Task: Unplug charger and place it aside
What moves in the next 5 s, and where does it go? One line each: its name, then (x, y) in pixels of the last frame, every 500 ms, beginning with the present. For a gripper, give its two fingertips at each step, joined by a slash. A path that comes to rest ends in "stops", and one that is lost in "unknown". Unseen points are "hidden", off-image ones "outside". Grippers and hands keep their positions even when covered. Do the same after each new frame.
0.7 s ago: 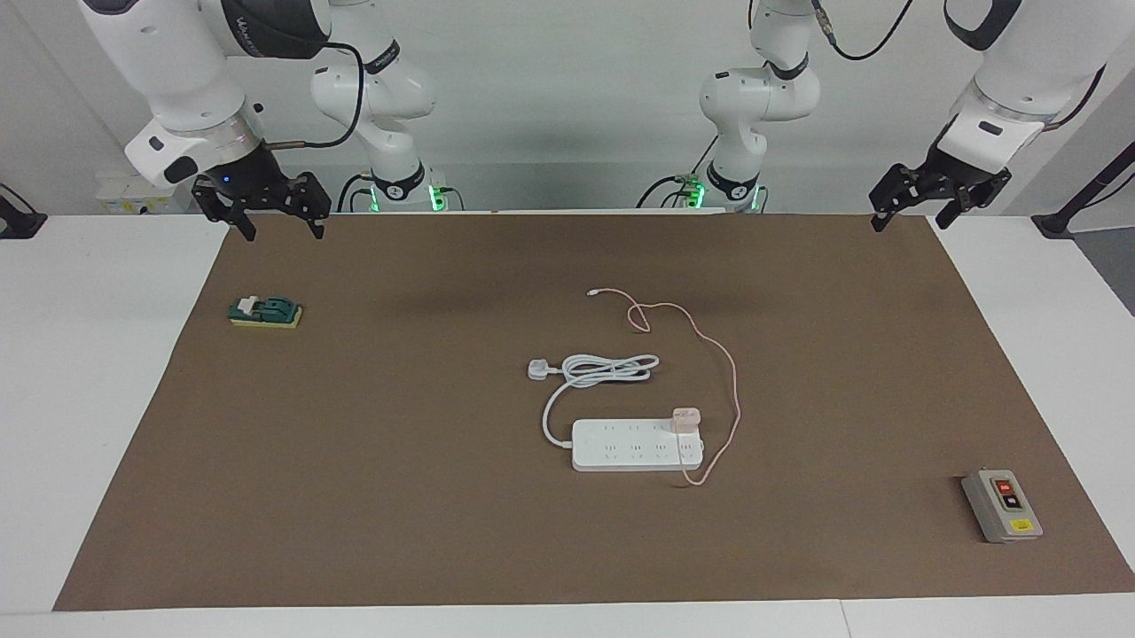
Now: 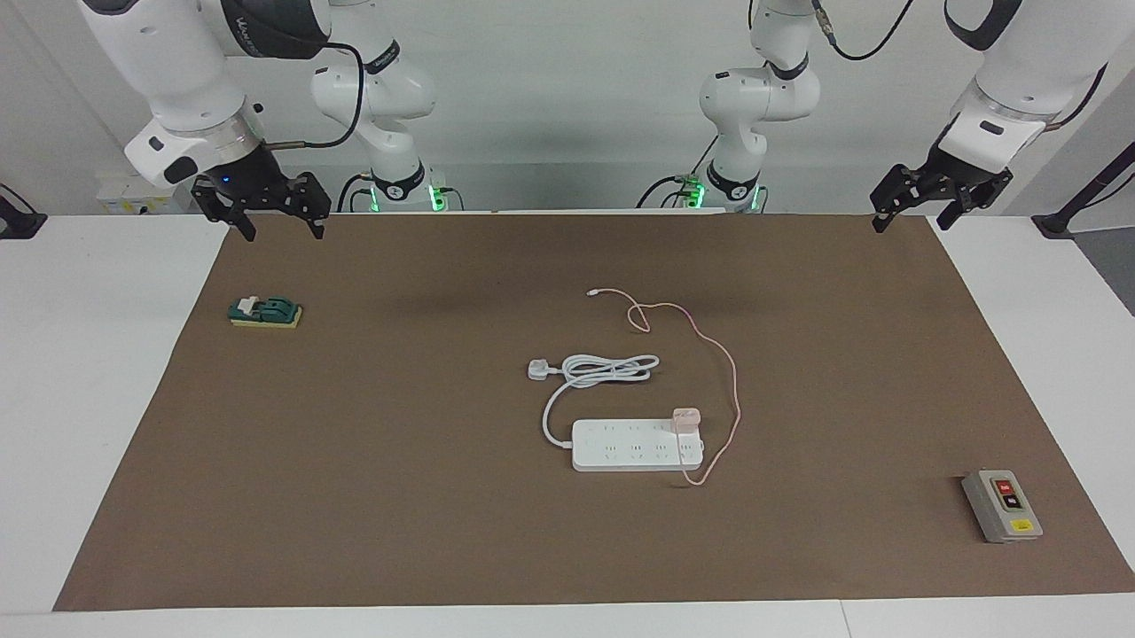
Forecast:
pink charger with cable: (686, 420) (686, 420) (686, 420) (686, 420) (686, 420) (686, 420) (686, 420) (686, 420) (686, 420) (688, 418) (757, 397)
robot's left gripper: (883, 226)/(943, 223) (881, 228)/(941, 225) (879, 234)/(936, 226) (832, 287)/(869, 257) (785, 352)/(798, 307) (753, 413)/(740, 365) (699, 437)/(688, 390) (691, 444)/(680, 401) (687, 434)/(683, 418) (687, 433)/(684, 417) (766, 418)/(760, 401)
robot's right gripper: (254, 236)/(318, 234) (265, 231)/(328, 228) (334, 249)/(393, 254) (443, 298)/(490, 314) (535, 335)/(567, 363) (586, 375)/(605, 413) (602, 411)/(617, 453) (606, 420)/(612, 467) stops

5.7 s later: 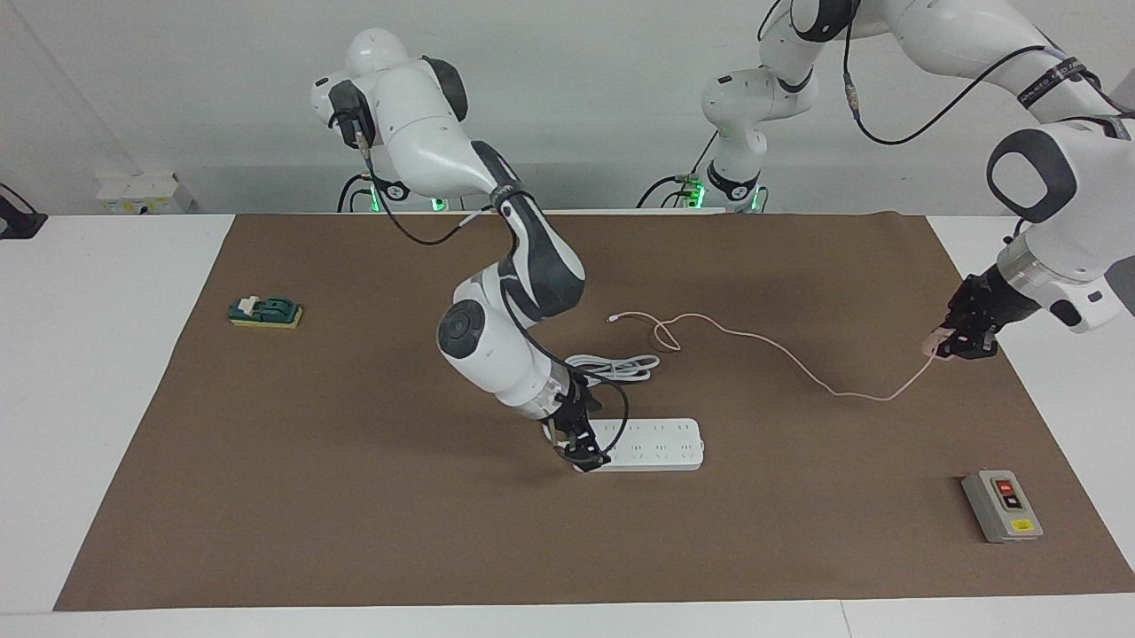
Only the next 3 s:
pink charger with cable: (940, 344) (931, 342) (861, 352) (850, 339) stops
robot's left gripper: (937, 354)/(936, 339) (920, 349)/(926, 336) (895, 346)/(913, 320) (892, 342)/(925, 316) (901, 272)/(949, 260) (872, 243)/(925, 237) (865, 253)/(919, 248)
robot's right gripper: (599, 411)/(607, 459) (524, 375)/(541, 422) (401, 340)/(438, 371) (309, 331)/(366, 340) (249, 292)/(316, 290) (240, 245)/(306, 242) (242, 241)/(306, 241)

